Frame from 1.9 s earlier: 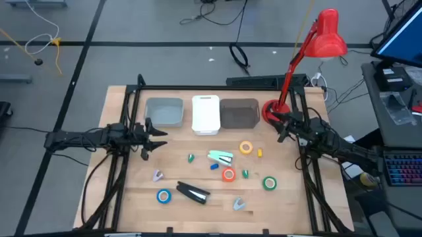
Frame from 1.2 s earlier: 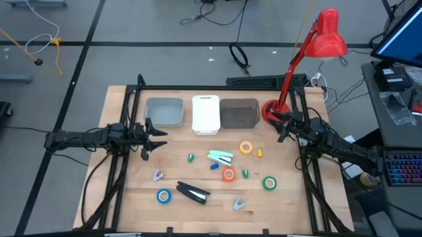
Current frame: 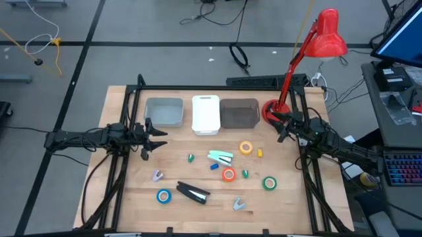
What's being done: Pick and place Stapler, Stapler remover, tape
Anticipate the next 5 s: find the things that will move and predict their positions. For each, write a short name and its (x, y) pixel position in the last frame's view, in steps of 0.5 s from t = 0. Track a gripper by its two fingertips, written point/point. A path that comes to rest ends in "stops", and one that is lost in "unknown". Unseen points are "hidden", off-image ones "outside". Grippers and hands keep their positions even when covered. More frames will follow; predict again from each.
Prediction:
robot's right gripper: (268, 119)/(271, 114) (268, 119)/(271, 114) (269, 118)/(271, 115) (274, 115)/(272, 111) (251, 124)/(253, 119) (256, 144)/(259, 139) (254, 143)/(259, 139) (249, 141)/(254, 138) (248, 143)/(253, 140) (246, 146)/(250, 142) (246, 149)/(250, 145)

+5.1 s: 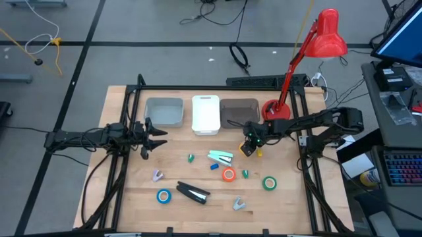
yellow tape roll: (246, 147) (245, 151) (229, 141) (217, 127) (208, 121) (204, 119) (205, 122) (205, 126) stops
robot's left gripper: (168, 134)/(167, 142) (168, 135)/(167, 140) (165, 126)/(163, 131) (165, 120)/(163, 124) (183, 124)/(182, 130) (202, 129)/(202, 136) (207, 133)/(207, 140) (202, 132)/(203, 139) (204, 128)/(205, 135) stops
robot's right gripper: (246, 149)/(250, 145) (248, 150)/(248, 150) (230, 138)/(231, 138) (216, 125)/(216, 125) (205, 116)/(205, 116) (205, 118)/(206, 117) (207, 120)/(207, 119) stops

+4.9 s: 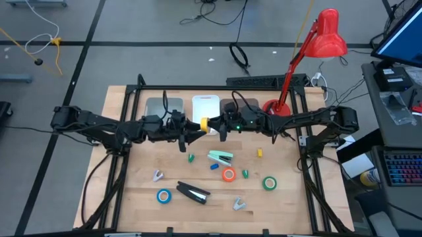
yellow tape roll: (205, 125) (204, 127) (201, 133) hidden hidden hidden hidden hidden hidden hidden (178, 110)
robot's left gripper: (206, 127)/(206, 133) (207, 132)/(207, 133) (203, 137)/(203, 138) (179, 113)/(180, 114) (169, 109)/(170, 110) (175, 110)/(176, 111) (178, 111)/(179, 112) (178, 108)/(183, 111) (173, 105)/(179, 108) (169, 114)/(173, 118) (170, 118)/(173, 123)
robot's right gripper: (206, 121)/(206, 121) (205, 123)/(206, 122) (210, 137)/(210, 133) (217, 146)/(218, 141) (225, 138)/(224, 131) (242, 129)/(241, 123) (245, 129)/(244, 123) (245, 128)/(244, 122) (245, 127)/(244, 121) (245, 126)/(244, 122) (248, 149)/(246, 144)

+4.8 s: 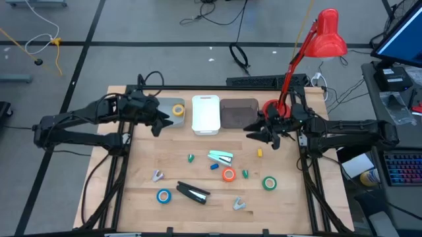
green tape roll: (269, 183) (269, 183) (269, 183) (269, 183) (269, 183) (269, 183) (269, 183) (270, 183) (268, 180) (249, 170) (236, 137)
robot's left gripper: (170, 117)/(173, 122) (170, 117)/(174, 123) (170, 117)/(174, 122) (170, 116)/(174, 122) (170, 116)/(174, 122) (170, 117)/(174, 122) (170, 116)/(174, 122) (170, 116)/(174, 122) (170, 116)/(174, 122) (174, 113)/(178, 118) (193, 124)/(195, 129)
robot's right gripper: (247, 135)/(244, 130) (265, 165)/(264, 160) (276, 175)/(278, 170) (274, 176)/(277, 171) (271, 179)/(276, 173) (272, 179)/(276, 173) (271, 180)/(275, 174) (273, 182)/(277, 176) (274, 179)/(275, 178) (249, 169)/(249, 168) (234, 131)/(235, 130)

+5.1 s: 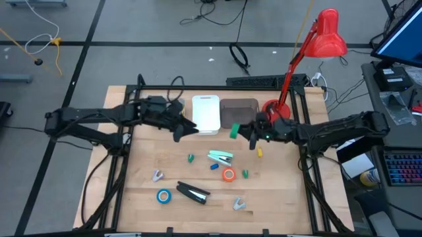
green tape roll: (235, 130) (231, 130) (231, 130) (229, 130) (228, 129) (227, 130) (225, 131) (224, 132) (203, 122) (177, 108) hidden
robot's left gripper: (198, 125)/(199, 131) (216, 127)/(216, 132) (222, 131)/(222, 136) (224, 128)/(224, 132) (226, 130)/(226, 134) (226, 131)/(226, 133) (226, 133)/(226, 133) (223, 134)/(223, 135) (206, 125)/(207, 126) (176, 111)/(178, 111) (166, 106)/(167, 107)
robot's right gripper: (234, 128)/(234, 127) (230, 127)/(231, 126) (230, 128)/(230, 128) (228, 128)/(228, 128) (226, 128)/(226, 128) (225, 127)/(225, 126) (224, 127)/(224, 127) (225, 141)/(224, 139) (230, 146)/(230, 144) (232, 139)/(231, 136) (232, 138)/(231, 135)

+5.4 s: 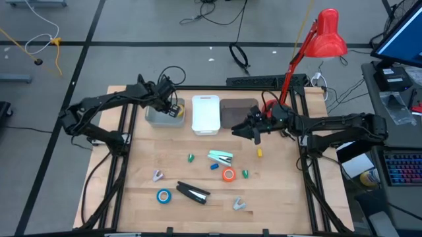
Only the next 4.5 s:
robot's left gripper: (167, 108)/(168, 108) (168, 106)/(170, 106) (171, 110)/(172, 111) (170, 110)/(171, 111) (168, 110)/(172, 112) (165, 107)/(170, 109) (169, 108)/(173, 110) (169, 110)/(172, 114) (166, 115)/(169, 119) (167, 122)/(169, 126)
robot's right gripper: (232, 133)/(231, 129) (232, 130)/(232, 127) (232, 130)/(232, 127) (232, 130)/(232, 127) (232, 130)/(232, 127) (232, 130)/(232, 127) (232, 129)/(232, 127) (233, 151)/(231, 147) (237, 161)/(237, 158) (235, 164)/(235, 164)

